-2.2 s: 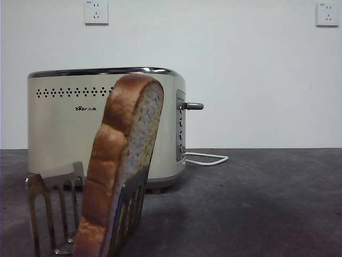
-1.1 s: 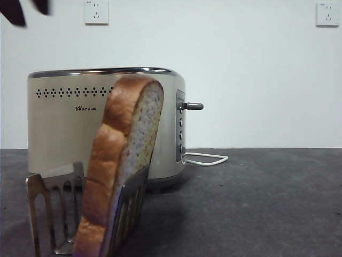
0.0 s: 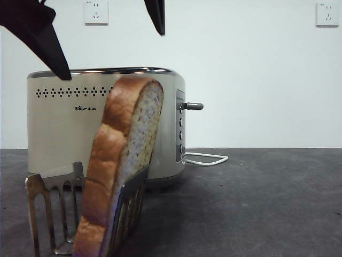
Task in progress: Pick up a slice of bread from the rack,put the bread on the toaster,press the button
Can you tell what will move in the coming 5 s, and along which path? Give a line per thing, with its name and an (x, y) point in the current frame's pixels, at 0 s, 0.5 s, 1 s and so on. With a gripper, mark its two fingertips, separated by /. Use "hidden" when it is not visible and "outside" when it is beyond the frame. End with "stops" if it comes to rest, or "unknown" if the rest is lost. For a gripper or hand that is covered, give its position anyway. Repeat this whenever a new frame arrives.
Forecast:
slice of bread: (120, 169) (120, 169) (119, 169) (111, 168) (98, 167) (101, 136) (133, 58) (131, 8) (80, 3) (81, 7) (85, 12)
left black gripper: (67, 79)/(162, 35) (81, 110)/(175, 81) (81, 128)/(170, 109) (89, 130)/(154, 118) (102, 127)/(128, 123) (103, 100)/(123, 96) (106, 65)/(126, 61) outside outside outside outside

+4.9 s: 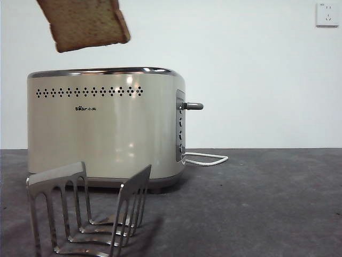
slice of bread: (82, 12) (95, 16) (97, 38) (101, 57) (104, 73) (108, 78) (108, 80) stops
left black gripper: outside outside (94, 15)/(98, 13) (102, 46)/(107, 43) (104, 52)/(109, 48) (101, 37)/(108, 30) outside outside outside outside outside
right black gripper: outside outside outside outside outside outside outside (271, 25)/(273, 28) (215, 52)/(217, 55) (204, 81)/(206, 83) (195, 102)/(197, 104)

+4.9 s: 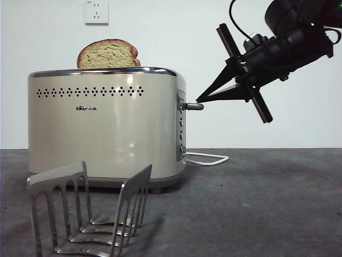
slice of bread: (108, 80) (107, 87) (107, 105) hidden hidden hidden (107, 80) (104, 81) stops
gray toaster lever: (193, 106) (193, 115) (193, 137) (193, 140) (193, 140) (193, 140) (193, 121) (193, 110) stops
right black gripper: (196, 100)/(198, 102) (191, 108)/(192, 110) (193, 131)/(195, 134) (193, 135)/(195, 137) (194, 135)/(195, 137) (194, 134)/(195, 136) (198, 111)/(200, 114) (208, 74)/(209, 76) outside outside outside

